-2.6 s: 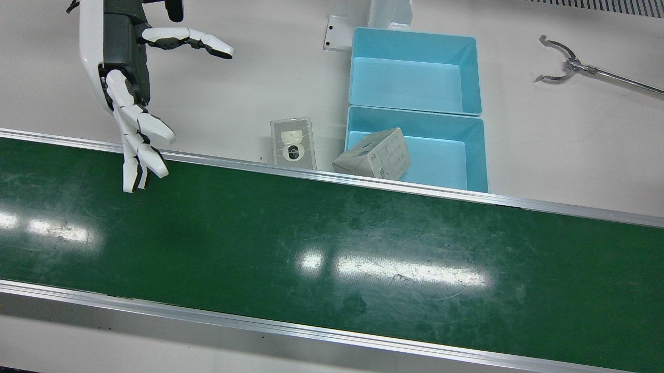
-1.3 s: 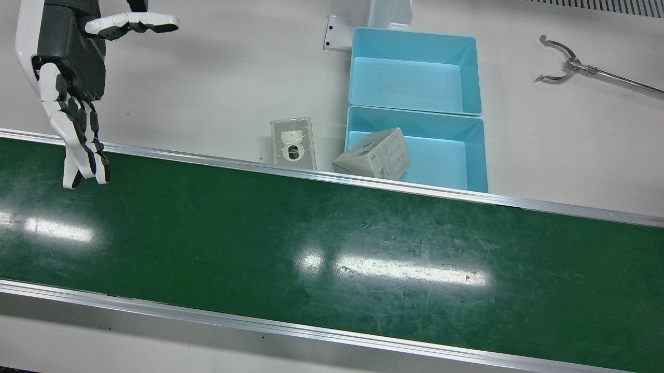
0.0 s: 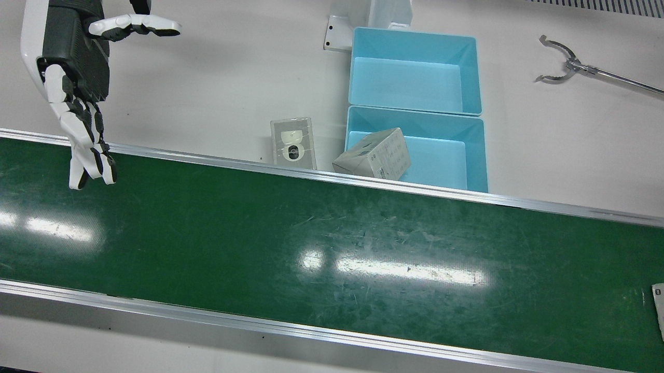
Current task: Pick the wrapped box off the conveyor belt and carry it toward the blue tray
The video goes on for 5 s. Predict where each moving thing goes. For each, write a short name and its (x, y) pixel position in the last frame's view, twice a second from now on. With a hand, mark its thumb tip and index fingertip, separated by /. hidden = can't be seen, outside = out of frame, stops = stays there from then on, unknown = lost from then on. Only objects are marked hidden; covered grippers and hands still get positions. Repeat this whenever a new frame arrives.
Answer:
plastic-wrapped white box: (663, 310) (663, 306) (662, 303) (657, 299) (633, 295) (609, 291) (584, 287) (560, 283) (532, 279) (504, 275) (476, 271)
five-fingered robot hand: (179, 28)/(99, 174) (185, 32)/(106, 178) (190, 37)/(113, 182) (196, 47)/(123, 190) (210, 96)/(149, 220) (221, 140)/(171, 248) (208, 143)/(160, 247) (195, 146)/(149, 247) (192, 147)/(146, 247) (189, 148)/(143, 247) (191, 150)/(142, 252)

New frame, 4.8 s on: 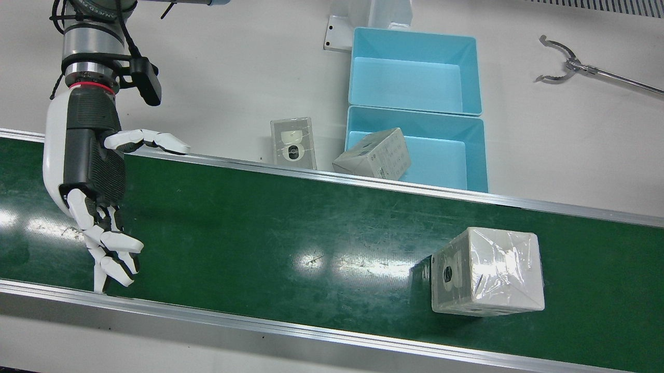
plastic-wrapped white box: (487, 273) (460, 269) (433, 265) (406, 261) (378, 257) (350, 253) (321, 249) (291, 245) (265, 240) (242, 235) (219, 230)
five-fingered robot hand: (188, 149)/(141, 247) (196, 151)/(144, 259) (204, 152)/(146, 272) (211, 154)/(150, 283) (217, 162)/(160, 286) (223, 169)/(170, 288) (228, 171)/(177, 289) (232, 172)/(183, 288) (234, 173)/(189, 281) (235, 174)/(195, 271) (236, 176)/(201, 260)

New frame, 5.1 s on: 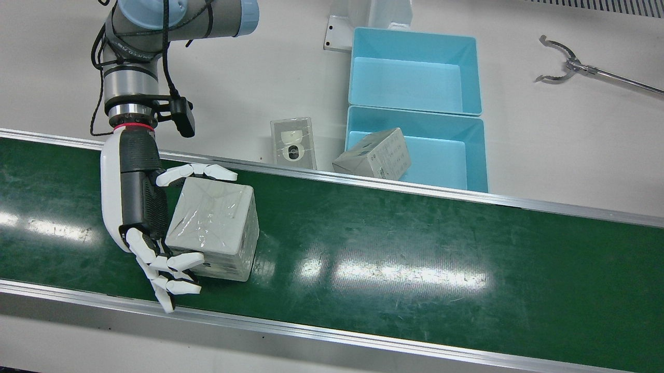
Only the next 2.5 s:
plastic-wrapped white box: (214, 229) (244, 188) (286, 141) (383, 71) (405, 89) (427, 106)
five-fingered robot hand: (237, 176)/(202, 258) (243, 137)/(232, 231) (267, 90)/(278, 193) (375, 14)/(392, 107) (399, 19)/(415, 103) (423, 24)/(437, 99)

